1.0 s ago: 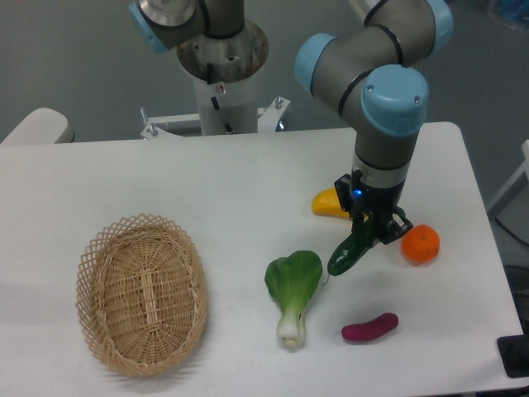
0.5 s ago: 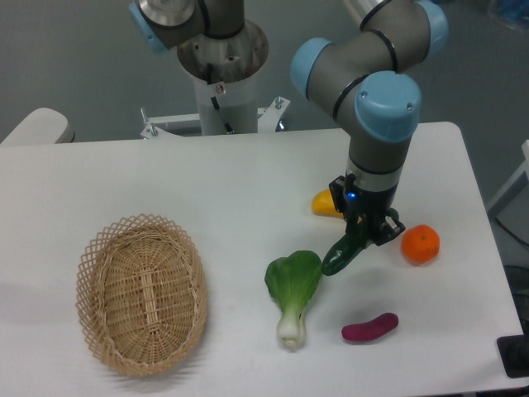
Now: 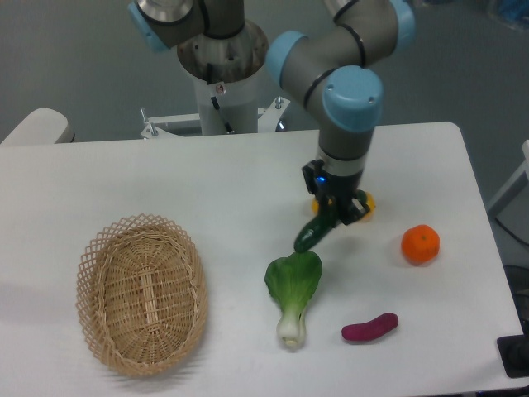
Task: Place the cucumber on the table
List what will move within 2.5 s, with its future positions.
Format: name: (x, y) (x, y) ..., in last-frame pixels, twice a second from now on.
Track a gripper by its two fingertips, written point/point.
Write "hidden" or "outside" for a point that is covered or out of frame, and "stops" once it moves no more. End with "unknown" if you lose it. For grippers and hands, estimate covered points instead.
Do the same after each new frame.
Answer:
green cucumber: (331, 221) (277, 210) (244, 213) (239, 218) stops
gripper: (337, 223)/(327, 213) (280, 211)/(273, 201) (242, 217)/(236, 206) (246, 219)/(238, 204) (277, 241)/(255, 207) (373, 252)/(337, 221)

